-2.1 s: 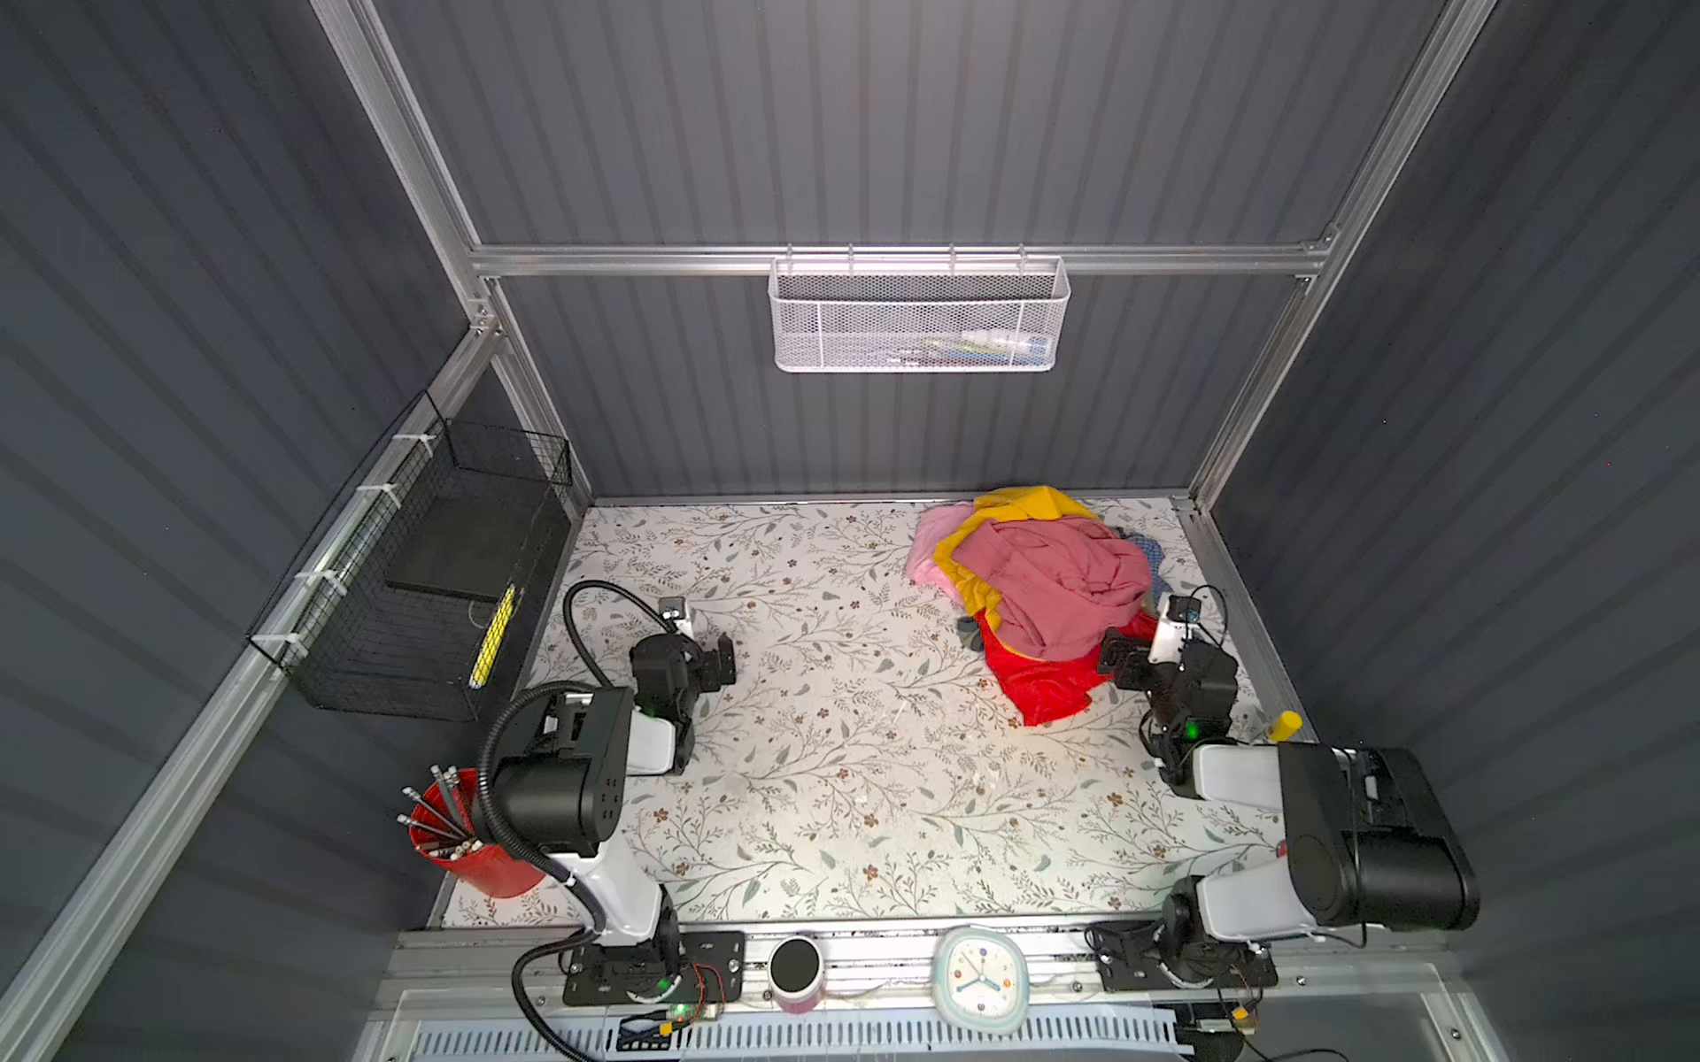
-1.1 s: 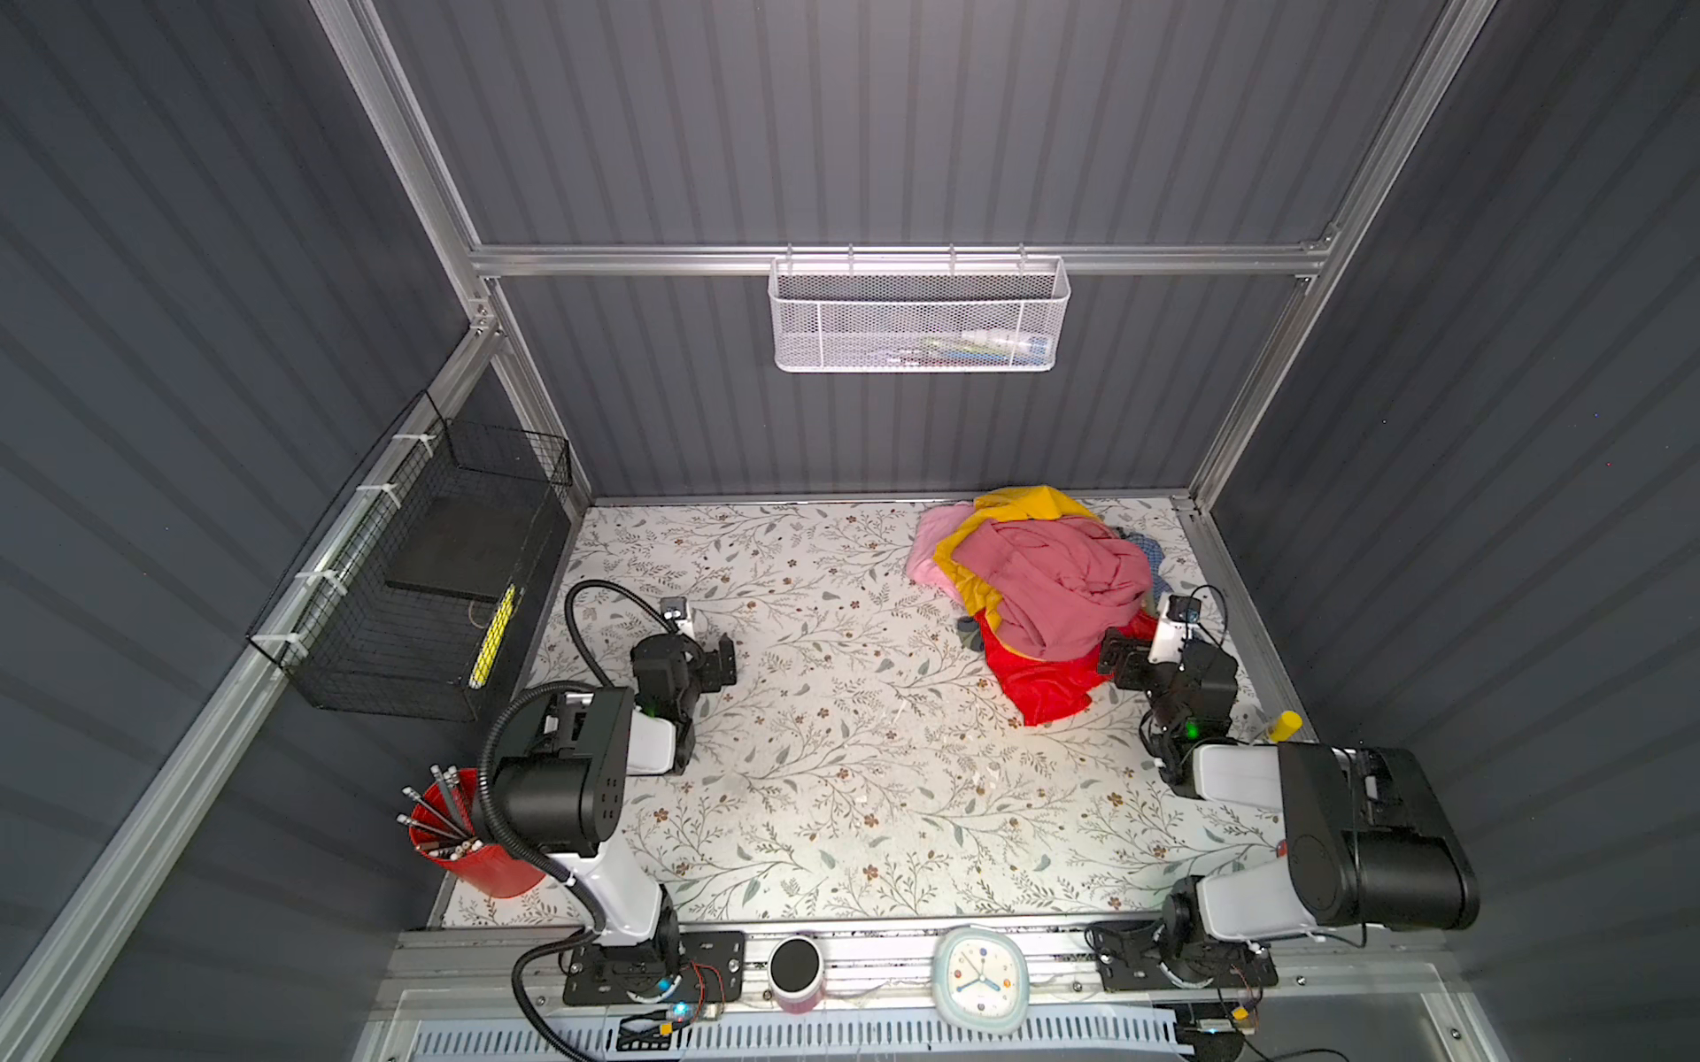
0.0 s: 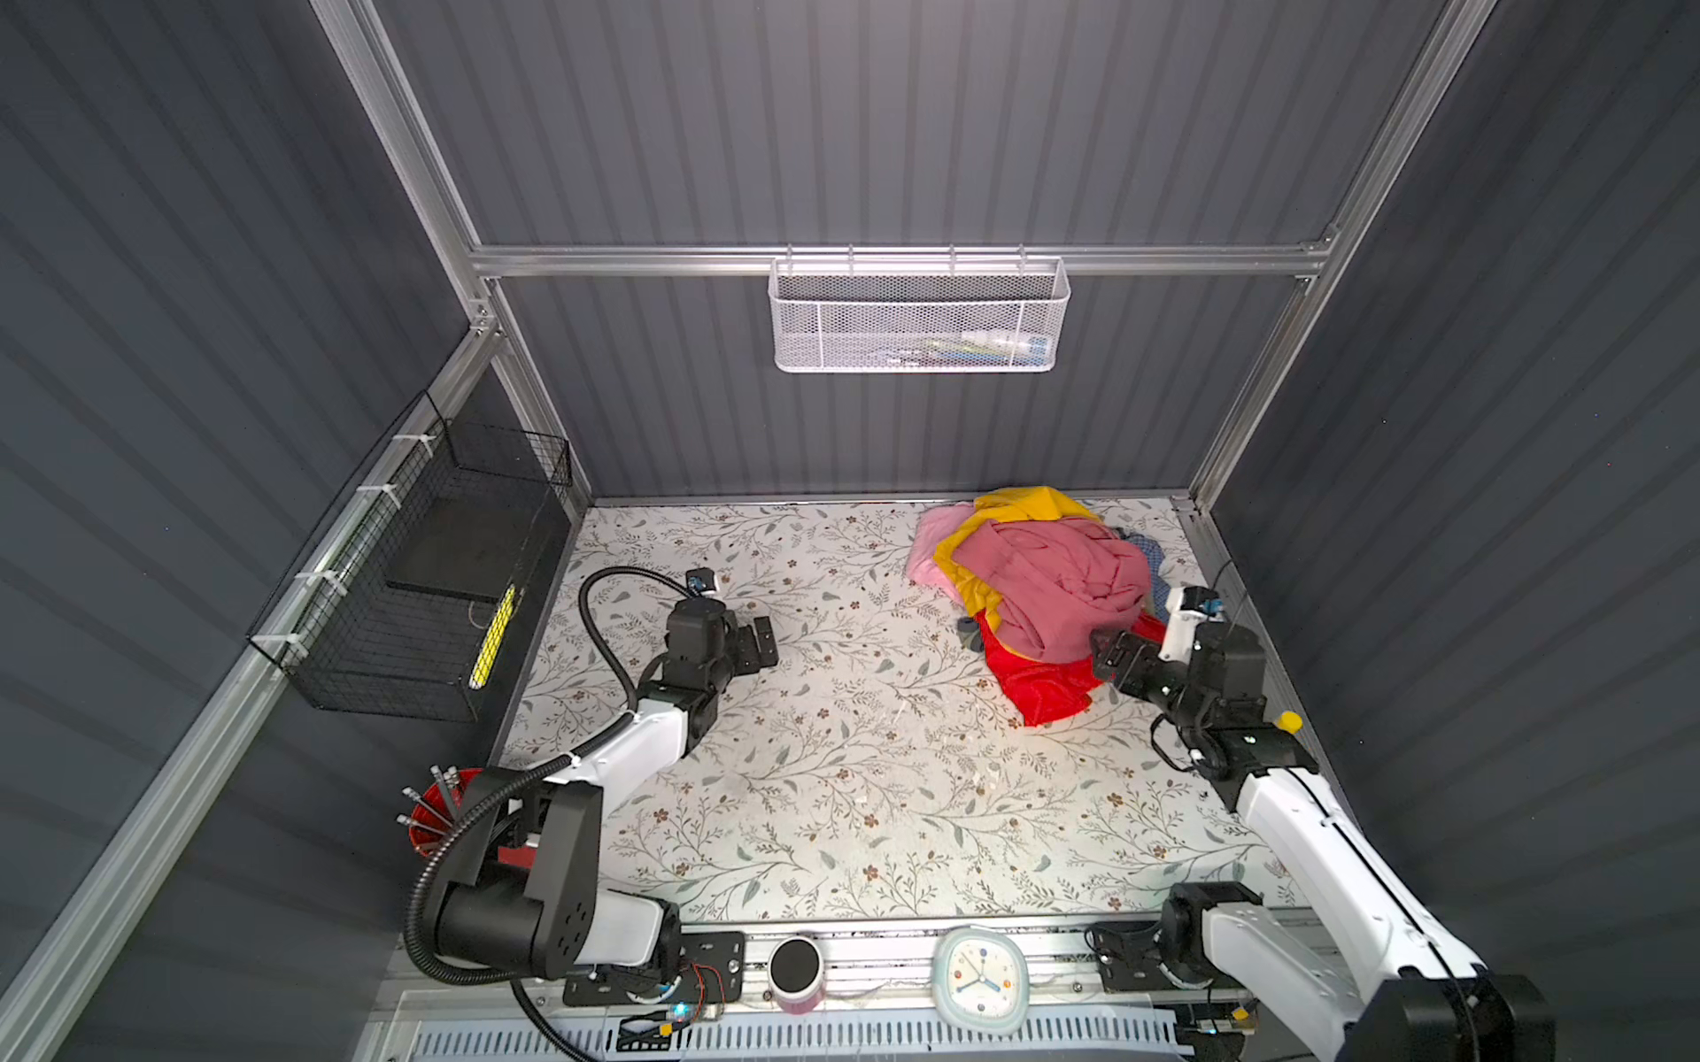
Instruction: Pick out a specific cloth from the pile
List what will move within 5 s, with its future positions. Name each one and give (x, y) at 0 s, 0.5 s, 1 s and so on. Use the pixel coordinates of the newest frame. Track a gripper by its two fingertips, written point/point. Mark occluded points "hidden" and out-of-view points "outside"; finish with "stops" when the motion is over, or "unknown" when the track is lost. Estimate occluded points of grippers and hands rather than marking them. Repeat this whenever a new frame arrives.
red cloth: (1055, 664) (1055, 664) (1055, 664) (1055, 664) (1060, 656) (1060, 639) (1050, 611) (1052, 587) (1054, 576) stops
dusty pink cloth: (1057, 581) (1057, 581) (1057, 581) (1057, 581) (1057, 581) (1052, 566) (1040, 541) (1036, 524) (1036, 516) stops
robot's left gripper: (702, 630)/(763, 621) (694, 662)/(755, 649) (688, 677)/(749, 661) (683, 683)/(745, 665) (680, 689)/(742, 671) (681, 693)/(744, 675) (681, 692)/(744, 676) stops
robot's right gripper: (1094, 632)/(1146, 649) (1022, 690)/(1067, 694) (1017, 690)/(1057, 691) (1025, 693)/(1043, 693) (1040, 674)/(1041, 674) (1050, 640)/(1050, 640) (1057, 593)/(1058, 593) (1069, 558)/(1070, 558) (1073, 543)/(1074, 543) (1078, 530)/(1079, 530) (1068, 517)/(1069, 517)

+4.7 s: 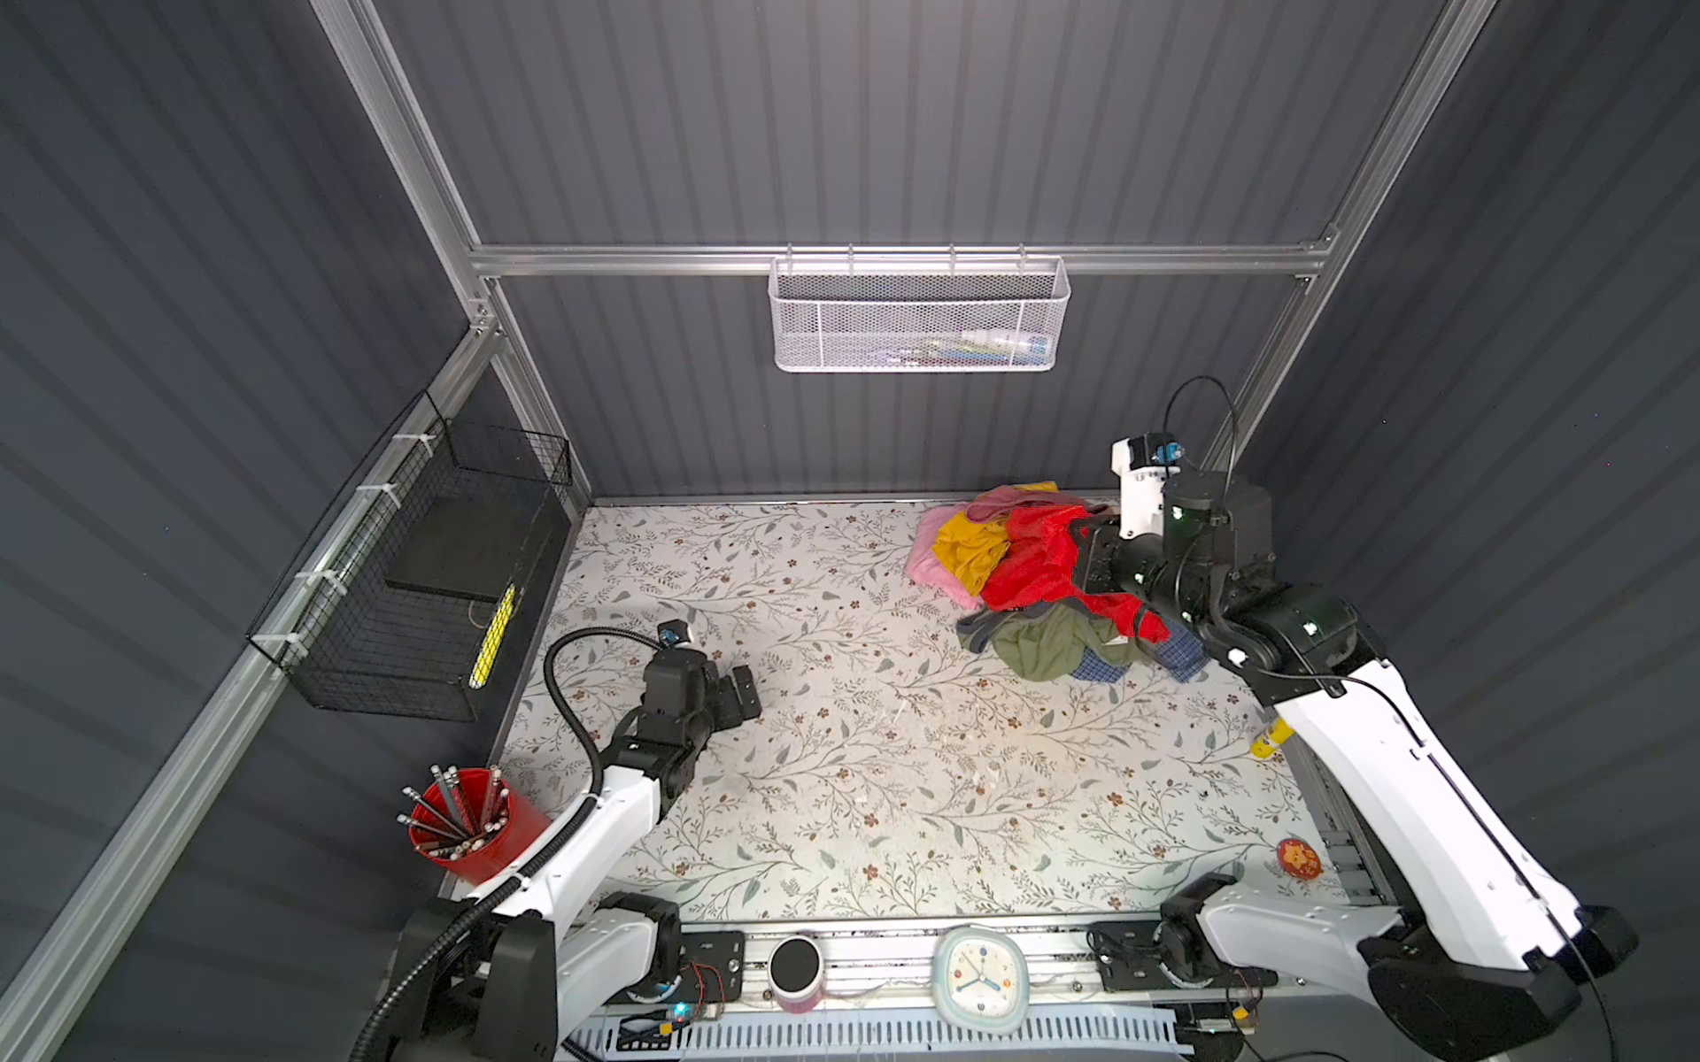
red cloth: (1057, 566) (1055, 571) (1039, 617) (1050, 627) (1056, 631) (1047, 626) (1037, 622) (1022, 610) (1011, 601) (1008, 586) (1013, 572)
dusty pink cloth: (1031, 510) (1028, 510) (1026, 542) (1032, 548) (1037, 552) (1045, 556) (1047, 560) (1051, 560) (1056, 560) stops
robot's left gripper: (685, 690)/(748, 674) (728, 667)/(786, 661) (874, 619)/(928, 644) (994, 595)/(1042, 632) (1027, 603)/(1030, 605) (1011, 603)/(1012, 604) (999, 602)/(1000, 602) (976, 588)/(977, 589) (947, 577)/(949, 578) (948, 524)/(949, 525) (956, 490)/(957, 491)
robot's right gripper: (1073, 523)/(1074, 523) (1056, 516)/(1057, 516) (1028, 560)/(1029, 560) (1030, 575)/(1031, 575) (1036, 586)/(1037, 586) (1052, 591)/(1091, 603) (1057, 608)/(1086, 624) (1061, 605)/(1084, 622) (1073, 601)/(1087, 613) (1081, 600)/(1100, 616) (1083, 598)/(1109, 619)

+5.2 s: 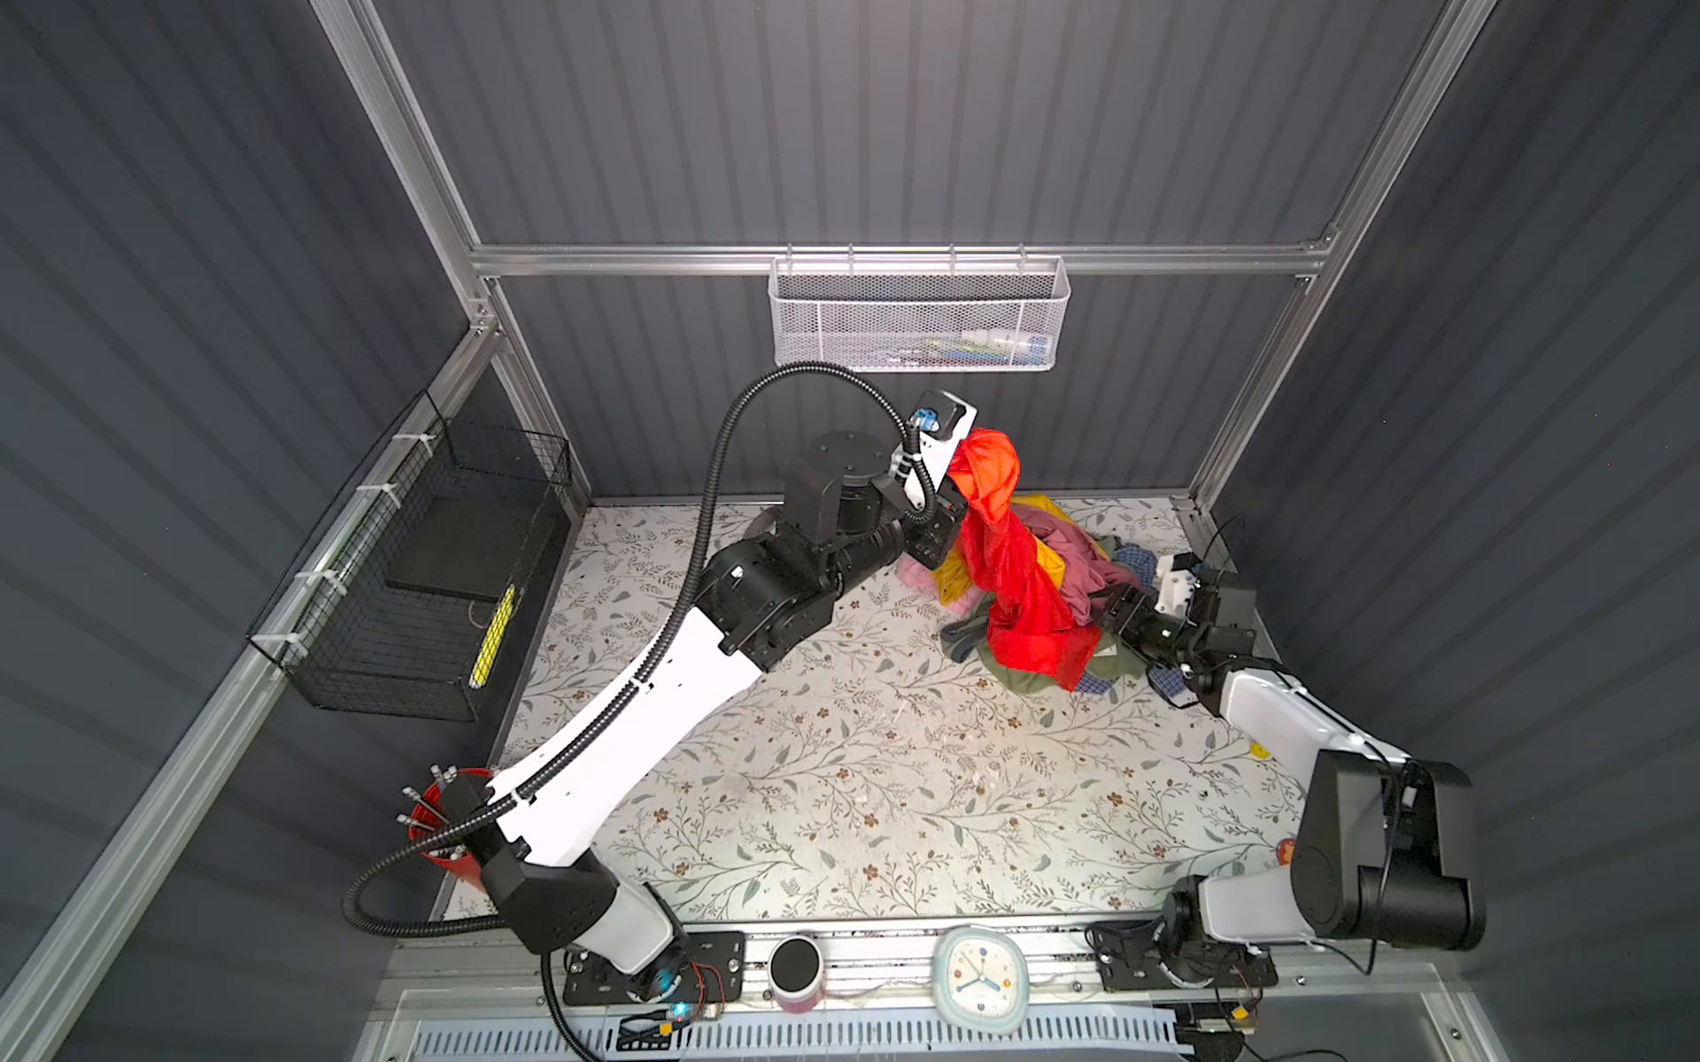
red cloth: (1015, 568) (1008, 576) (992, 573) (964, 570) (879, 573) (762, 591) (762, 611) (799, 632) (784, 643) (750, 654) (771, 670)
dusty pink cloth: (1070, 563) (1068, 560) (1065, 560) (1054, 561) (1040, 576) (1031, 587) stops
yellow cloth: (1009, 550) (1004, 552) (1009, 552) (1003, 553) (992, 567) stops
robot's left gripper: (957, 468)/(958, 469) (939, 442)/(941, 443) (899, 419)/(901, 420) (853, 398)/(854, 398) (811, 374)/(813, 375) (749, 359)/(751, 359) (746, 445)/(747, 446) (737, 524)/(738, 524) (662, 565)/(664, 565) (642, 561)/(644, 561) (779, 612)/(780, 612)
robot's right gripper: (1085, 597)/(1113, 620) (1085, 598)/(1119, 625) (1087, 597)/(1125, 627) (1087, 600)/(1126, 631) (1085, 611)/(1124, 643) (1084, 612)/(1125, 644) (1097, 598)/(1140, 627) (1099, 610)/(1143, 639) (1103, 616)/(1151, 645) stops

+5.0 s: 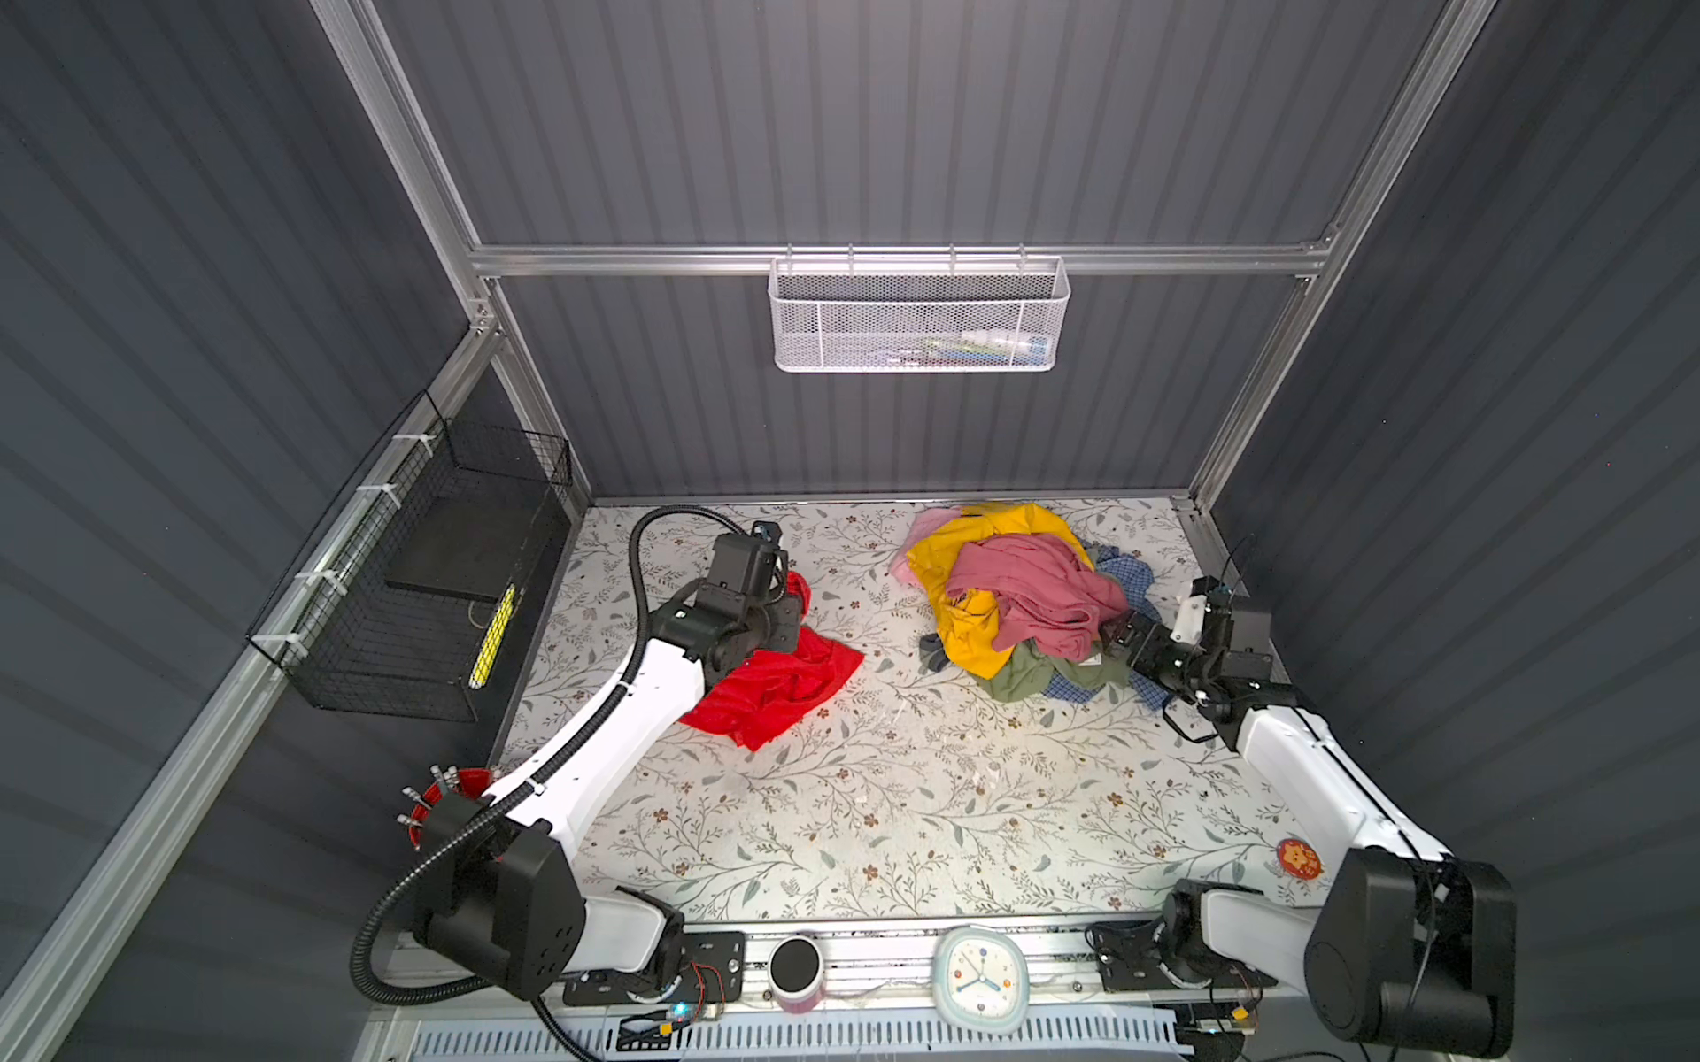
red cloth: (770, 669) (773, 680) (773, 680) (773, 691) (773, 696) (773, 696) (751, 658) (729, 634) stops
robot's left gripper: (775, 608)/(777, 608) (778, 685)/(794, 684) (758, 695)/(817, 697) (744, 683)/(806, 687) (760, 685)/(792, 686) (769, 689)/(795, 690) (746, 654)/(767, 652) (721, 628)/(745, 625) (711, 624)/(758, 618) (691, 619)/(757, 620) (650, 656)/(719, 649)

